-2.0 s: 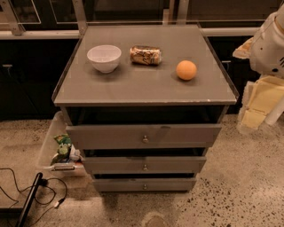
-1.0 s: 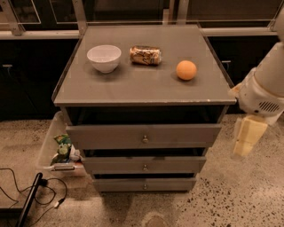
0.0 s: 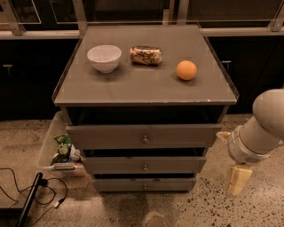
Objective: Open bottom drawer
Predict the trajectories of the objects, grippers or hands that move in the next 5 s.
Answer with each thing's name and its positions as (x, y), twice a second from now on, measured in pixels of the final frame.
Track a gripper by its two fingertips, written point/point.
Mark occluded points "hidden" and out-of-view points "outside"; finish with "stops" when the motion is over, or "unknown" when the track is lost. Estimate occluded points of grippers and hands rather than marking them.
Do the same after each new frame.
robot gripper with tan fingers: (217, 134)/(230, 197) (214, 138)/(228, 199) (207, 148)/(221, 205) (201, 155)/(213, 207) (196, 162)/(207, 209) (195, 163)/(205, 210) (190, 168)/(199, 212) (183, 172)/(191, 215) (179, 174)/(186, 216) (177, 174)/(183, 216) (173, 175)/(178, 215)

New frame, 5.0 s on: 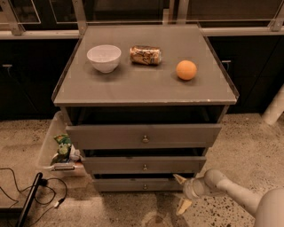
gray drawer with brass knob: (145, 177) (145, 177) (145, 177) (145, 177) (145, 177) (145, 179) (144, 183) stops
robot gripper with tan fingers: (173, 175)/(178, 215) (172, 174)/(175, 212) (170, 174)/(173, 209) (171, 174)/(171, 208) (170, 174)/(168, 204) (168, 177)/(166, 197) (166, 182)/(166, 194) (168, 184)/(169, 195) (168, 184)/(168, 195) (171, 183)/(171, 201) (177, 182)/(180, 216)

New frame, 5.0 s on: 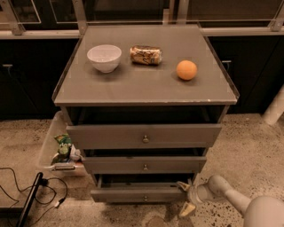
gray drawer with brass knob: (144, 185) (144, 189) (144, 195) (144, 196) (144, 196) (144, 196) (144, 196) (144, 199) (144, 202) stops
robot gripper with tan fingers: (177, 182)/(180, 216) (178, 191)/(179, 209) (179, 200)/(181, 212) (180, 202)/(182, 214) (180, 202)/(182, 214) (181, 202)/(183, 219) (182, 201)/(185, 225) (184, 208)/(185, 221) (185, 212)/(186, 224) (185, 213)/(187, 225) (185, 210)/(188, 225)

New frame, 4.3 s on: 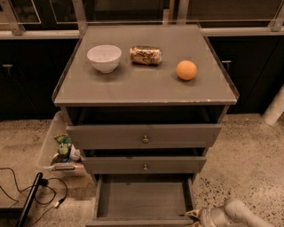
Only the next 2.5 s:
robot gripper with tan fingers: (185, 214)/(186, 225) (185, 211)/(188, 225) (186, 207)/(189, 225) (186, 204)/(191, 225) (185, 198)/(193, 225) (185, 195)/(194, 225)

